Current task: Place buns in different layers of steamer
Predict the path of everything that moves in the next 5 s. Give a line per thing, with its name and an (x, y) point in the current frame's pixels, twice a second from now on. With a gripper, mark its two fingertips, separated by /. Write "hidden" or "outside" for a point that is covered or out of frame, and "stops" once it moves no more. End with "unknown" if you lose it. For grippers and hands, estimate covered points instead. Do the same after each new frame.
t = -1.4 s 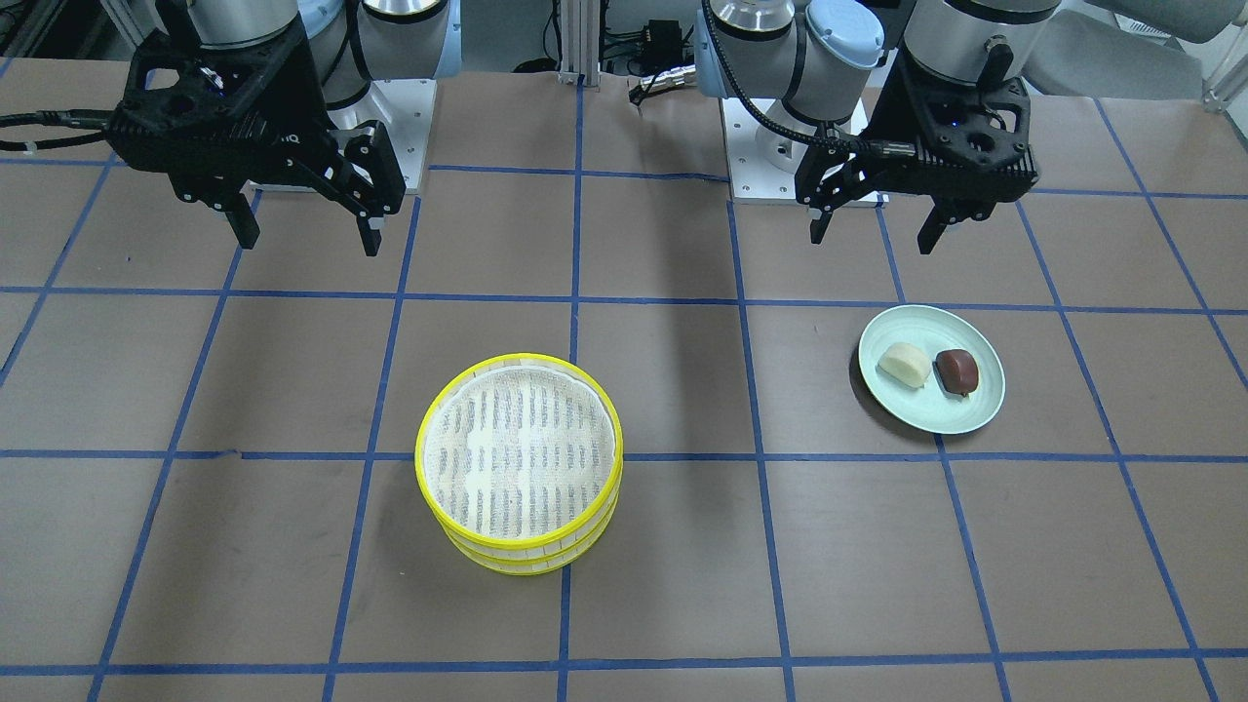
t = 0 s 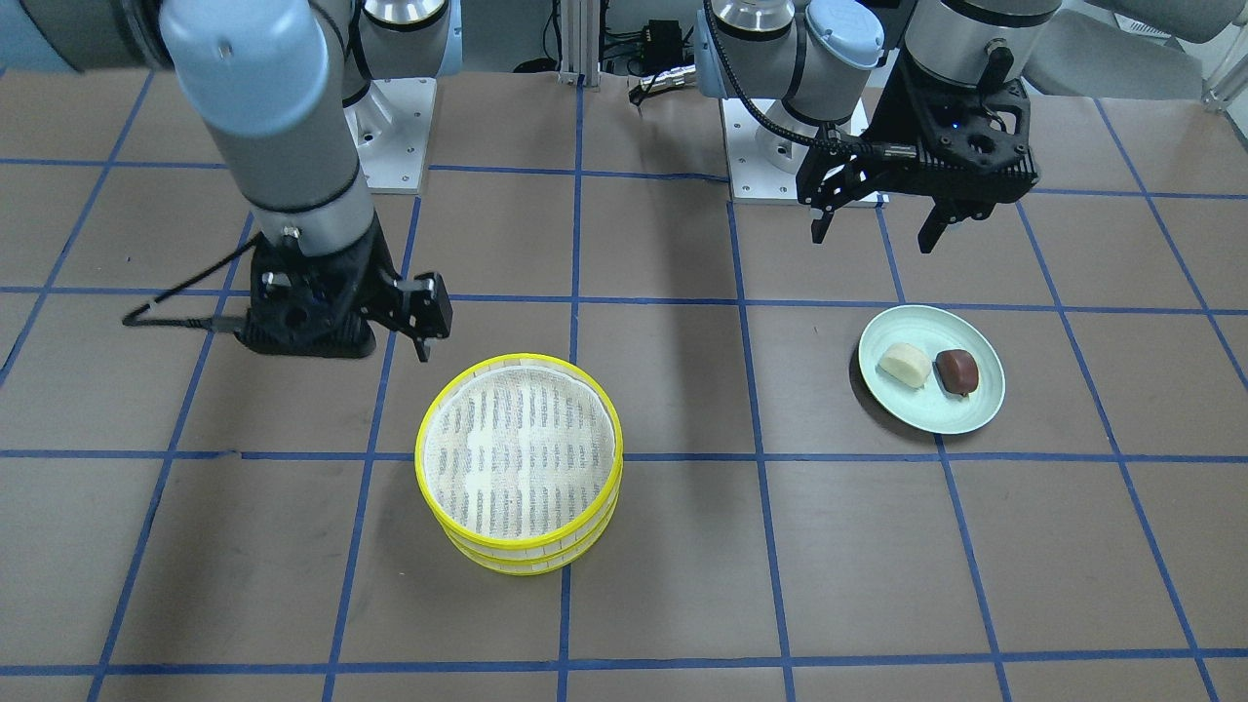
yellow-rimmed steamer layer: (519, 452) (513, 444) (507, 435) (502, 426) (432, 421) (355, 417) (277, 412) (265, 408) stops
white bun: (903, 363) (903, 363) (903, 363) (903, 363) (903, 363) (903, 363) (903, 363) (903, 363) (903, 363) (903, 377) (904, 393)
robot's left gripper: (916, 248)/(818, 239) (919, 250)/(823, 242) (913, 245)/(820, 238) (945, 256)/(857, 253) (976, 293)/(904, 296) (950, 314)/(891, 336) (934, 326)/(883, 354) (924, 340)/(879, 366) (923, 338)/(885, 360) (914, 345)/(892, 358) (922, 367)/(917, 370)
robot's right gripper: (423, 353)/(336, 349) (461, 426)/(395, 423) (443, 436)/(423, 435) (413, 418)/(405, 417) (261, 412)/(252, 411) (173, 411)/(164, 411) (166, 413)/(158, 414) (167, 406)/(159, 406) (175, 401)/(167, 402) stops

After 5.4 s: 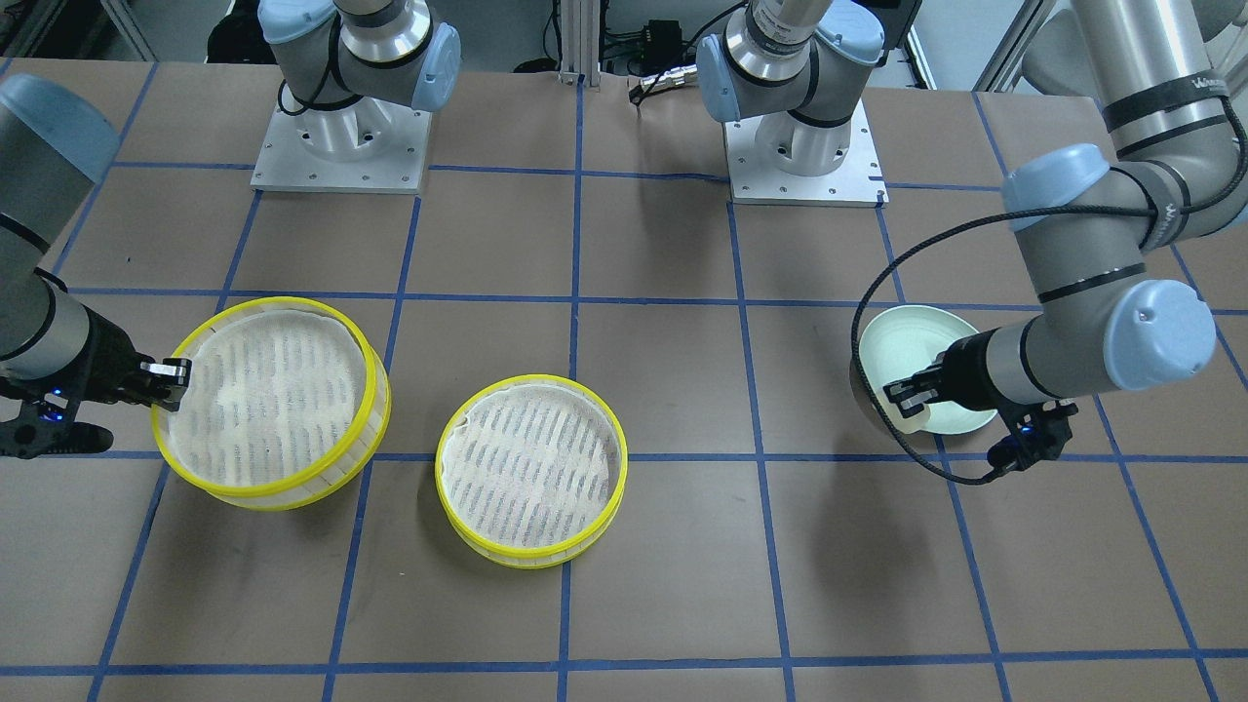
yellow-rimmed steamer layer: (271, 402) (271, 402) (271, 402) (283, 403) (351, 408) (419, 414) (484, 420) (510, 436) (534, 450) stops
white bun: (905, 406) (780, 413) (655, 421) (552, 427) hidden hidden hidden hidden hidden hidden hidden
robot's left gripper: (894, 389)/(889, 392) (745, 427)/(741, 430) (595, 426)/(591, 428) (536, 435)/(530, 438) (554, 420)/(506, 447) (651, 433)/(590, 461) (876, 394)/(805, 409) (1015, 333)/(944, 342) (1005, 321)/(946, 328) (979, 341)/(925, 348) (972, 357)/(920, 364)
robot's right gripper: (178, 401)/(170, 401) (178, 401)/(171, 401) (178, 401)/(171, 401) (177, 401)/(169, 401) (182, 401)/(174, 401) (256, 401)/(248, 401) (392, 404)/(385, 403) (439, 426)/(432, 425) (440, 436)/(433, 435) stops

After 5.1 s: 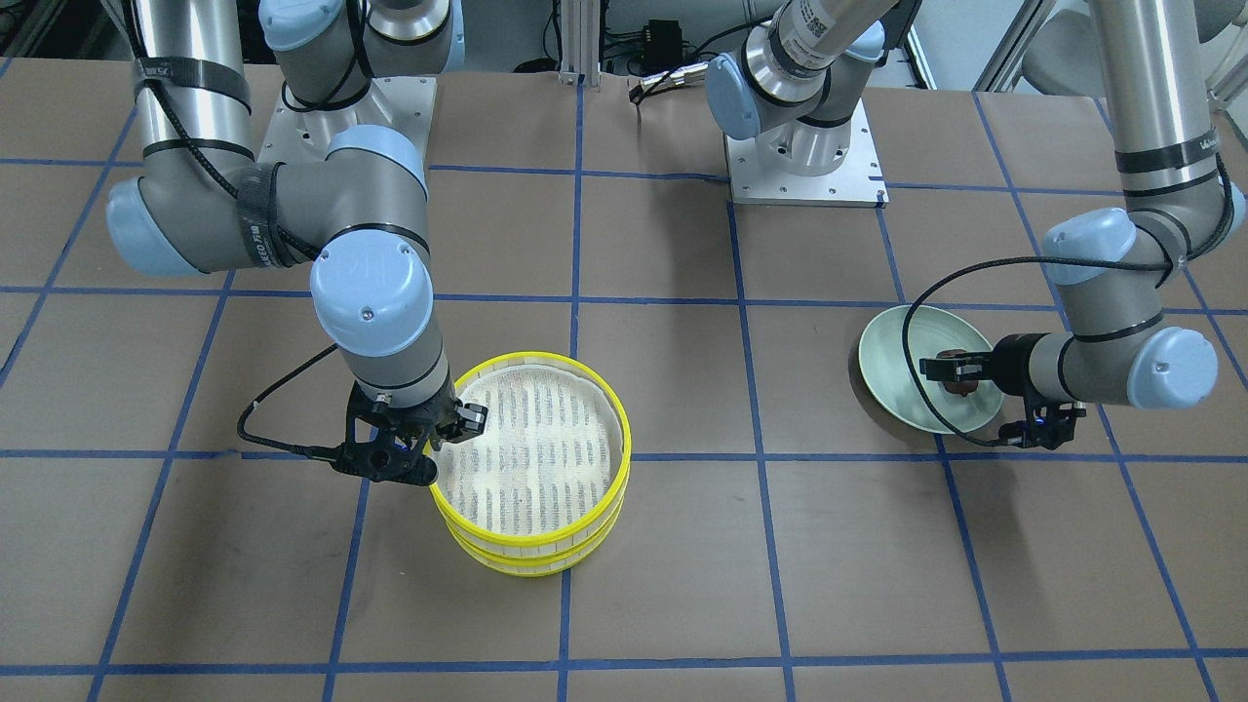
brown bun: (957, 371) (971, 383) (985, 394) (992, 399) (969, 397) (955, 395) (950, 395) stops
robot's left gripper: (971, 359)/(921, 366) (949, 371)/(935, 373) (982, 387)/(972, 388) (983, 392)/(975, 392) (955, 389)/(946, 390) (946, 385)/(938, 385) (940, 384)/(931, 384) (937, 388)/(928, 388) stops

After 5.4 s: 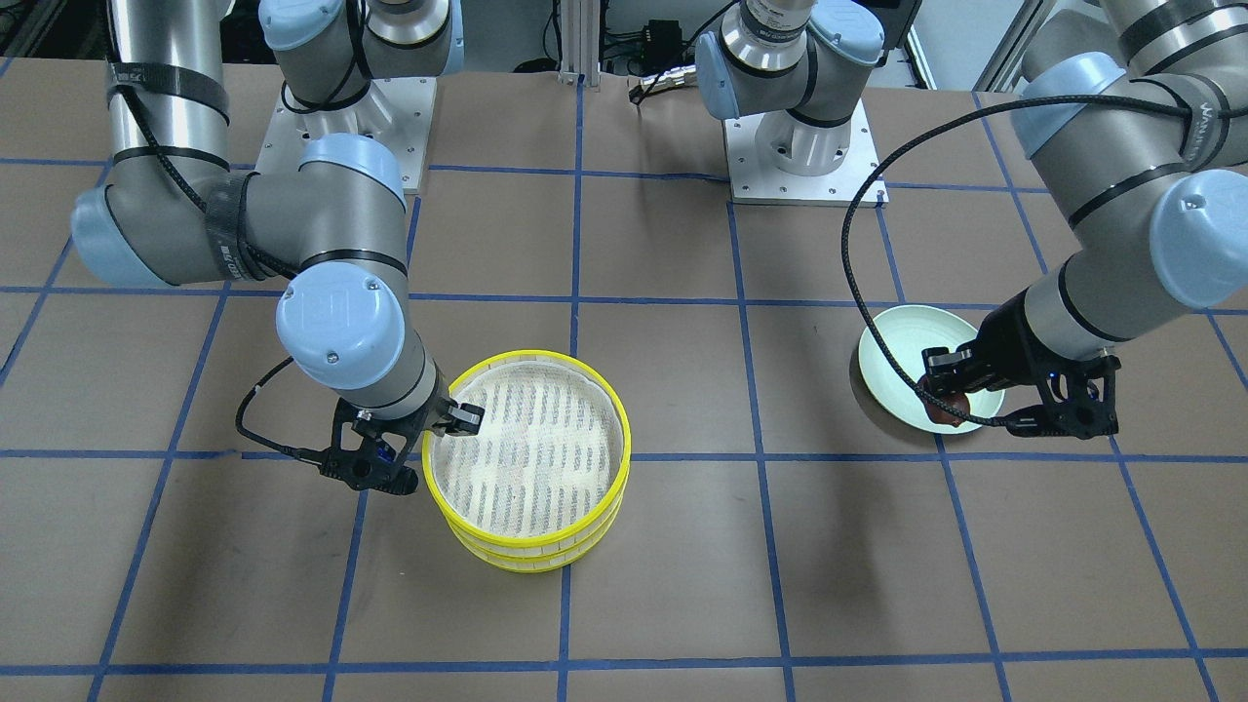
brown bun: (946, 404) (941, 405) (932, 406) (789, 422) (682, 419) (579, 413) (522, 420) (489, 432) (468, 448) stops
robot's left gripper: (936, 394)/(928, 394) (936, 395)/(928, 395) (922, 399)/(914, 399) (786, 421)/(777, 422) (632, 391)/(622, 390) (547, 404)/(538, 403) (559, 408)/(510, 403) (578, 403)/(496, 393) (611, 410)/(527, 403) (752, 388)/(664, 390) (871, 312)/(777, 316)
robot's right gripper: (442, 425)/(435, 423) (450, 433)/(413, 424) (437, 324)/(348, 309) (414, 229)/(316, 218) (411, 216)/(313, 205) (410, 214)/(312, 202) (410, 214)/(312, 203) stops

